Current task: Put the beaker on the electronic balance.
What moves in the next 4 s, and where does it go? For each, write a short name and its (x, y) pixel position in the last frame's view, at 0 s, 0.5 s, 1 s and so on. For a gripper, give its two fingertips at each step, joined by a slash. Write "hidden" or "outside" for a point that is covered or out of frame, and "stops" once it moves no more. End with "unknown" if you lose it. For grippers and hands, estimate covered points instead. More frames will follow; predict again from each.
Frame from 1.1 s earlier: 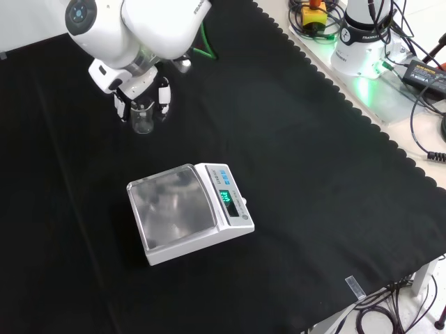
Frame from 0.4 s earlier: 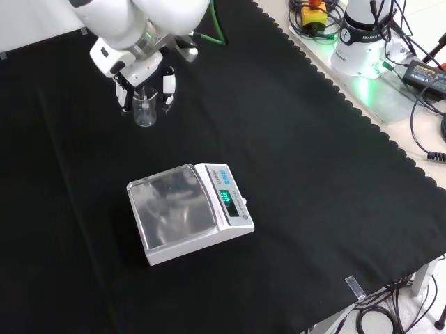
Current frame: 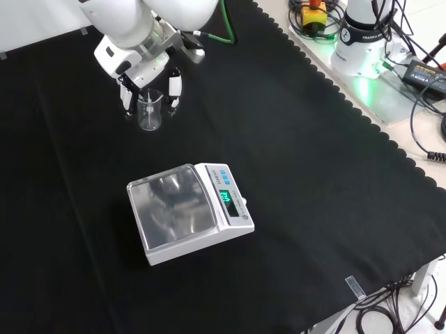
clear glass beaker: (149, 110) (153, 125) (160, 147) (168, 170) (179, 191) (187, 195) stops
robot gripper: (132, 113)/(169, 109) (136, 130)/(174, 125) (143, 153)/(180, 146) (151, 181)/(187, 171) (161, 203)/(197, 192) (170, 208)/(204, 196) (166, 210)/(208, 194) (151, 202)/(209, 186) (144, 190)/(207, 176)

